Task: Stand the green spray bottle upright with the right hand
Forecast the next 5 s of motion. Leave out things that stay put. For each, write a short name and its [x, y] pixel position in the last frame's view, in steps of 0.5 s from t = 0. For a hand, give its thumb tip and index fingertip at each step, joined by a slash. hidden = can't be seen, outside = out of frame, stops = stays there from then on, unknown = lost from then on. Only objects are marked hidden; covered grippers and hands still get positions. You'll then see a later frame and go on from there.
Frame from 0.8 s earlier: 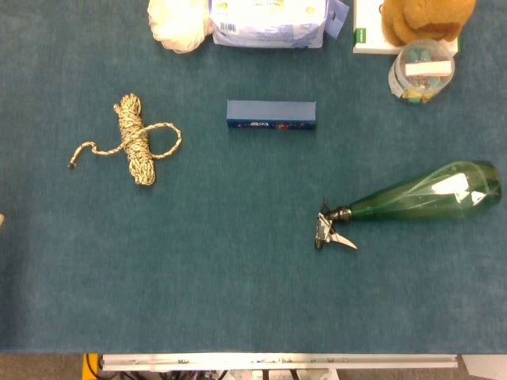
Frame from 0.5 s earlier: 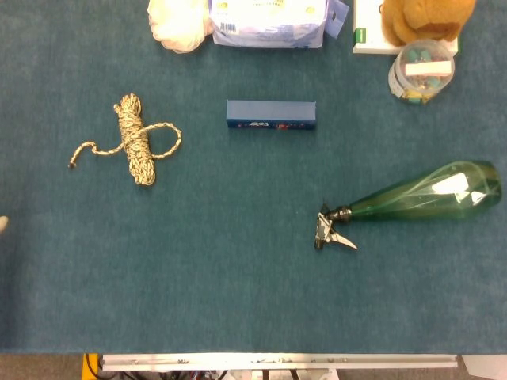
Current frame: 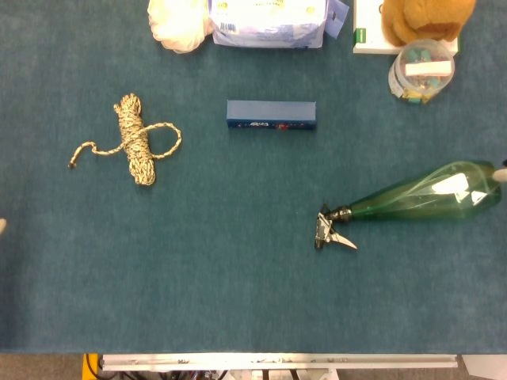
green spray bottle: [425, 199] [425, 199] [425, 199] [425, 199] [425, 199] [424, 199] [421, 197] [397, 197] [359, 199] [355, 191] [362, 173]
right hand: [505, 234]/[495, 176] [465, 229]/[438, 175] [427, 225]/[387, 177] [405, 224]/[368, 184] [402, 222]/[369, 181] [402, 221]/[370, 182] [402, 219]/[372, 180] [386, 221]/[361, 177] [351, 221]/[332, 175] [344, 213]/[337, 165] [352, 197]/[351, 147]

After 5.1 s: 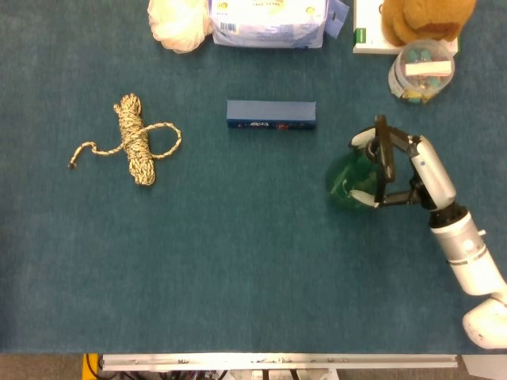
green spray bottle: [363, 169] [364, 163] [373, 170] [380, 174] stops
right hand: [353, 193]/[353, 143] [356, 188]/[356, 140] [364, 194]/[363, 146] [369, 199]/[368, 149] [371, 203]/[371, 137] [373, 207]/[375, 128] [378, 211]/[385, 124] [391, 211]/[404, 120] [433, 215]/[451, 119] [488, 203]/[505, 108] outside

